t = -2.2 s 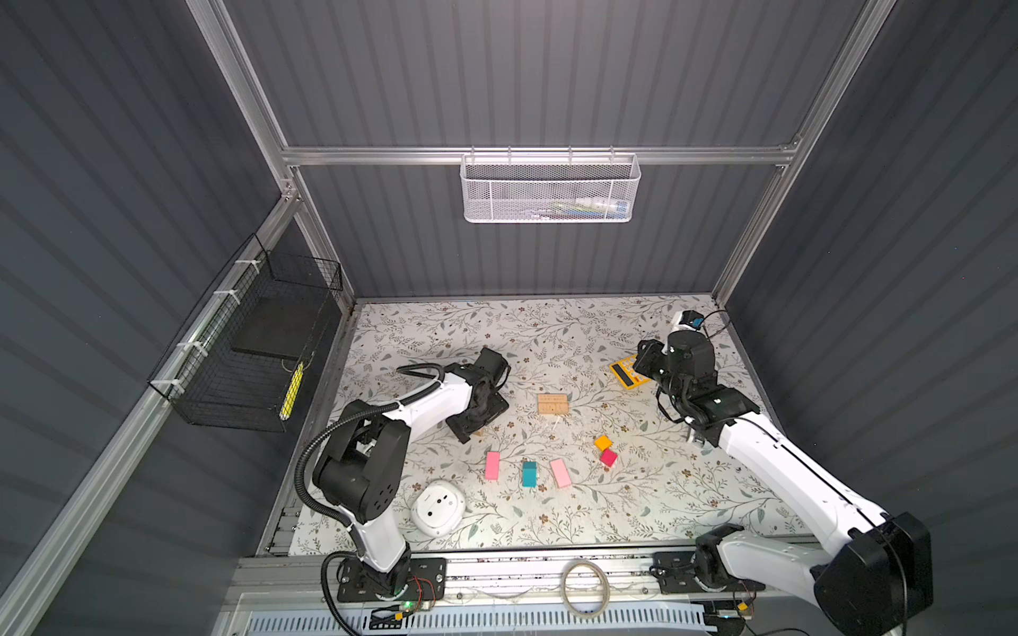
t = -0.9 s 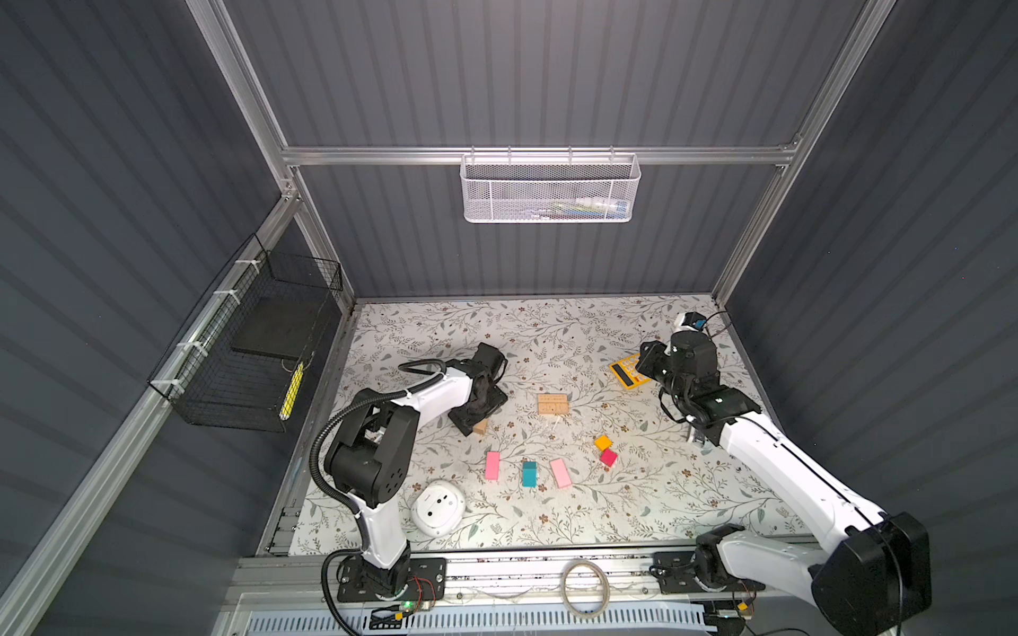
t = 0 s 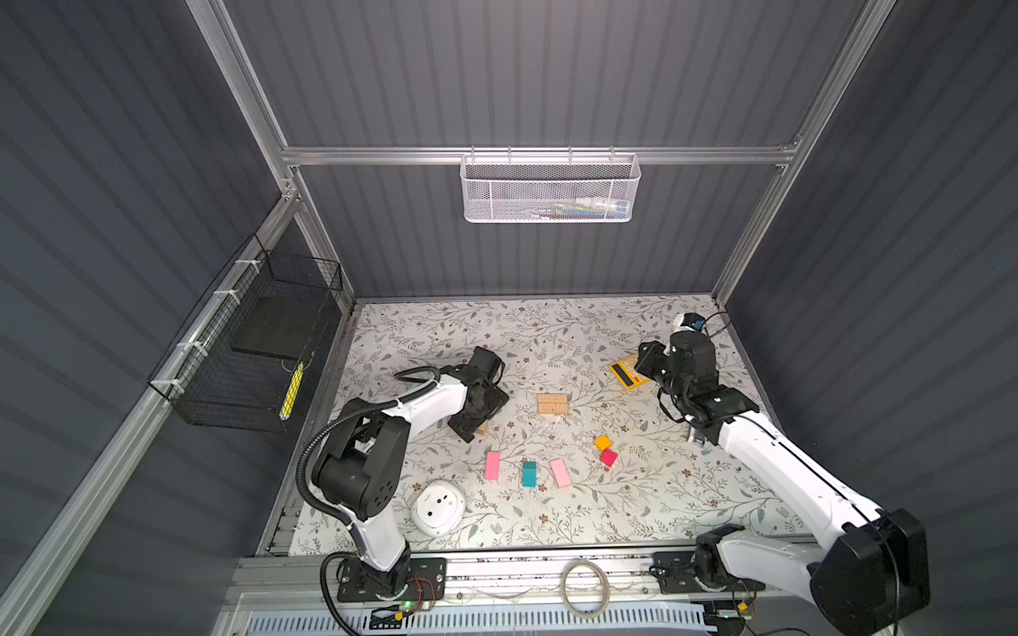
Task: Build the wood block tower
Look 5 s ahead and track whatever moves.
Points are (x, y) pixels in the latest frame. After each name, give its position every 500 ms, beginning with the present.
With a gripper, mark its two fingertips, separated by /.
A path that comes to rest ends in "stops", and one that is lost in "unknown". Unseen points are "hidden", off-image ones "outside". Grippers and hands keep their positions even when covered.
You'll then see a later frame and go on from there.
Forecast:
robot's left gripper: (473, 433)/(498, 405) (474, 431)/(499, 405) (477, 424)/(502, 399) (478, 420)/(500, 401) (476, 419)/(497, 405) (474, 412)/(500, 403) (474, 403)/(503, 397) (474, 409)/(501, 408) (479, 417)/(499, 417) (487, 419)/(498, 420) (501, 424)/(511, 428)

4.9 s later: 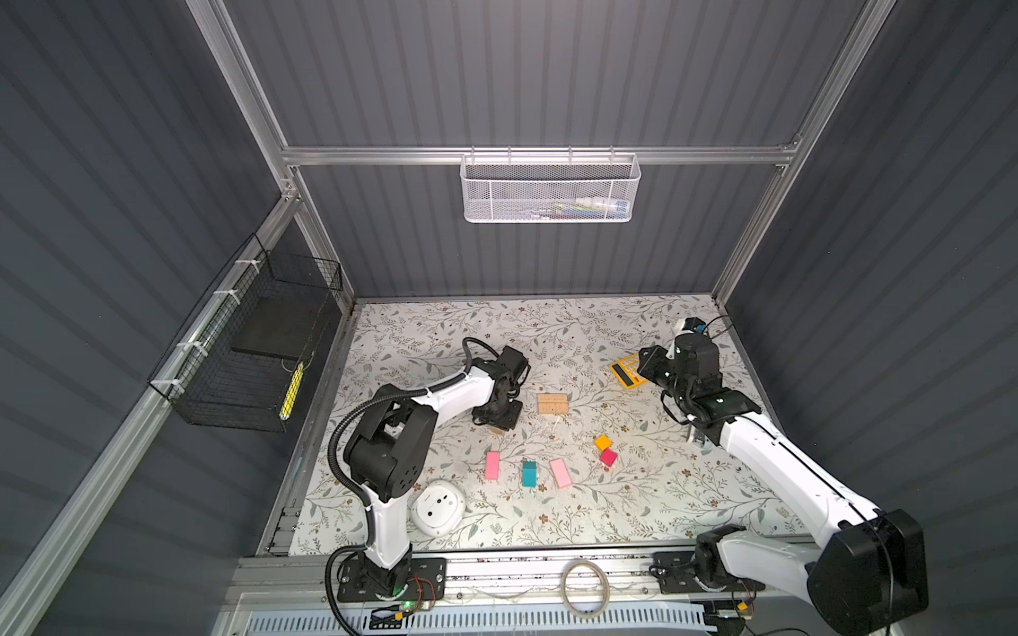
plain wooden block: (499, 421) hidden hidden hidden (530, 436) (530, 436) (530, 436) (530, 436) hidden hidden hidden
robot's left gripper: (497, 422)/(508, 426) (516, 433)/(524, 439) (524, 433)/(532, 441) (520, 432)/(538, 450) (523, 419)/(546, 443) (520, 383)/(549, 408) (470, 347)/(516, 356) (429, 380)/(467, 368) stops
robot's right gripper: (641, 351)/(647, 355) (640, 351)/(647, 355) (641, 351)/(647, 355) (641, 351)/(647, 354) (641, 349)/(649, 354) (631, 344)/(649, 354) (562, 360)/(592, 357) (528, 417)/(561, 396) (518, 441)/(548, 417) (513, 446)/(542, 423) (512, 447)/(540, 426)

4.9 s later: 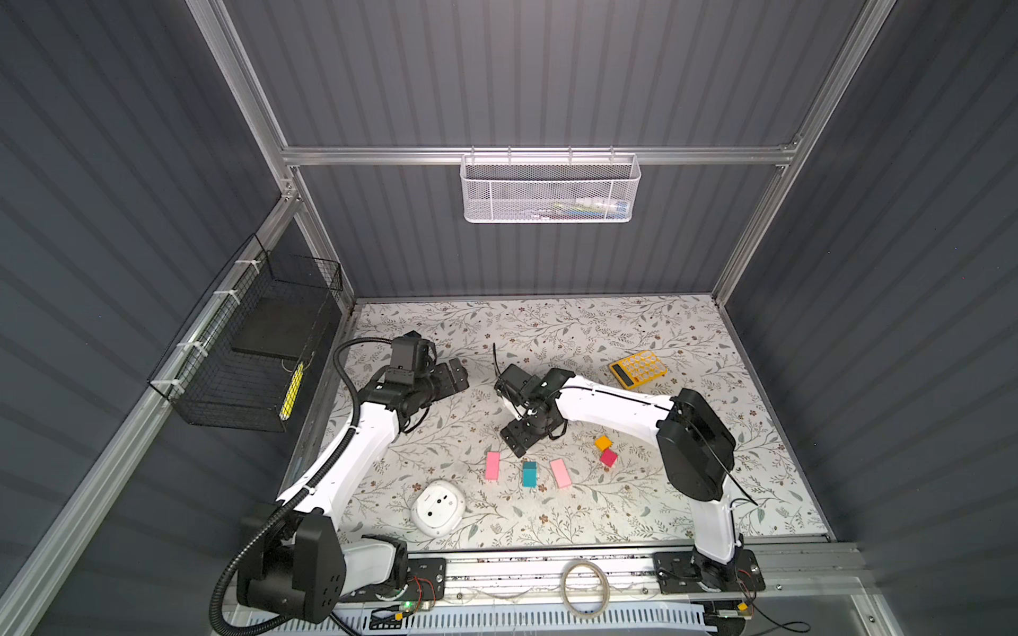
robot's right gripper: (512, 449)/(540, 427) (514, 445)/(541, 425) (515, 445)/(542, 425) (517, 448)/(542, 430) (519, 447)/(541, 431) (520, 445)/(540, 432) (523, 427)/(545, 416) (546, 402)/(569, 397) stops

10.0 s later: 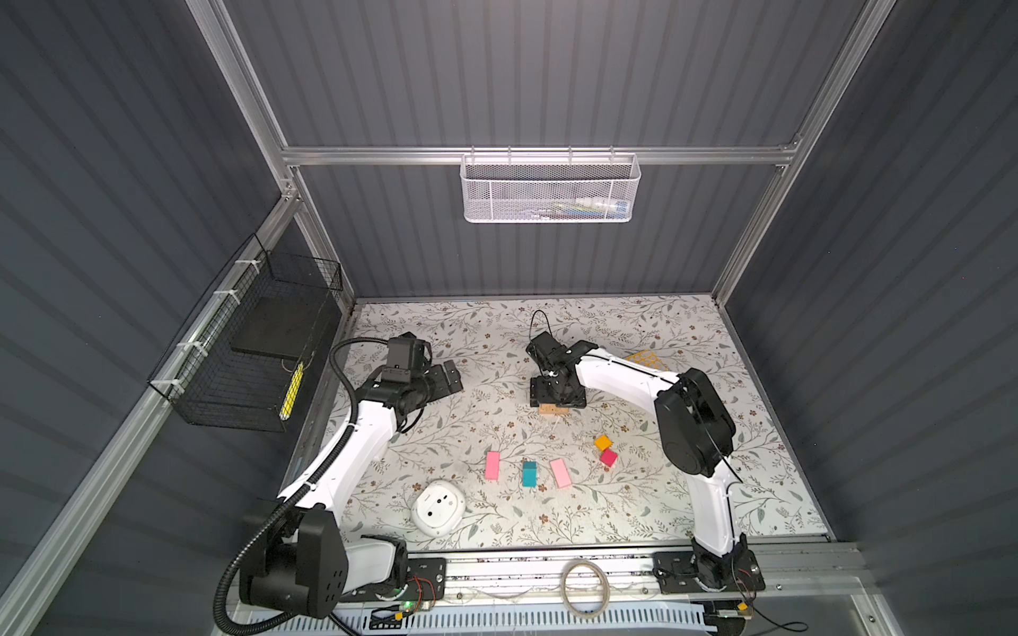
robot's left gripper: (421, 389)/(457, 375) (420, 392)/(456, 377) (416, 403)/(451, 391) (448, 403)/(482, 397) (472, 421)/(506, 421) (472, 451)/(505, 455) (475, 467)/(505, 470) (481, 471)/(506, 473) (489, 471)/(500, 473) (497, 458)/(508, 461) (542, 437)/(552, 443)
robot's right gripper: (536, 402)/(568, 403) (539, 395)/(577, 397) (557, 386)/(597, 390) (573, 347)/(612, 354) (593, 343)/(628, 353) (598, 343)/(630, 356) (597, 341)/(627, 354) (593, 343)/(623, 356) (592, 344)/(623, 357) (595, 346)/(625, 359) (637, 343)/(668, 359)

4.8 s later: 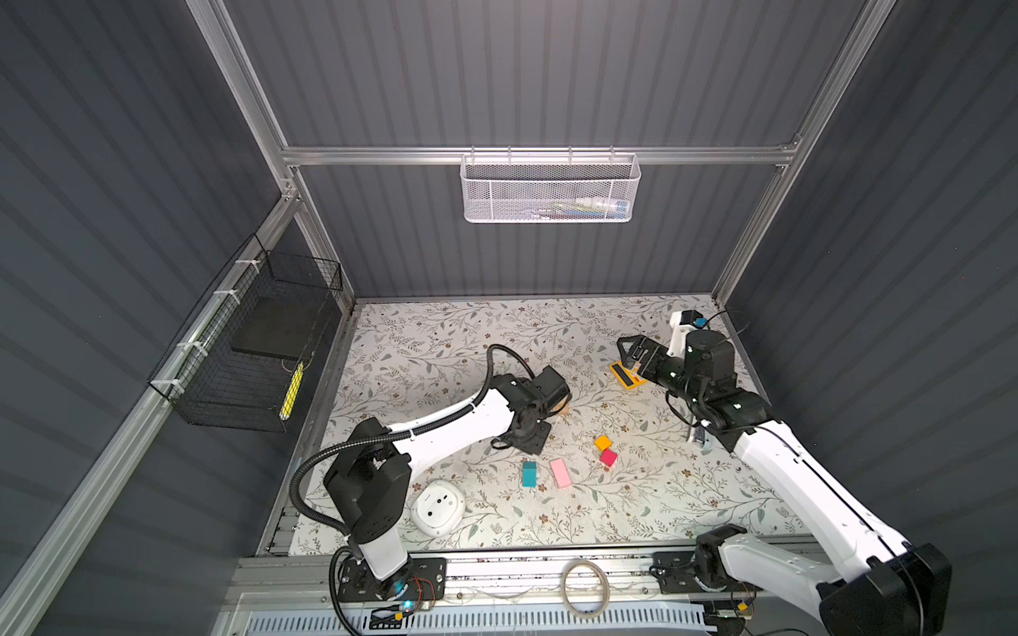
robot's left gripper: (520, 440)/(530, 445) (568, 446)/(576, 454) (589, 452)/(597, 460) (620, 466)/(628, 474) (631, 465)/(639, 473) (628, 452)/(639, 466) (624, 433)/(636, 450) (623, 419)/(642, 447) (613, 402)/(636, 433) (574, 410)/(599, 441) (529, 396)/(561, 418)
robot's right gripper: (618, 342)/(649, 357) (667, 349)/(700, 365) (683, 358)/(718, 375) (687, 360)/(723, 377) (689, 361)/(725, 379) (689, 361)/(724, 379) (687, 361)/(722, 378) (675, 359)/(710, 375) (673, 351)/(712, 364) (663, 367)/(701, 378) (627, 406)/(661, 410)

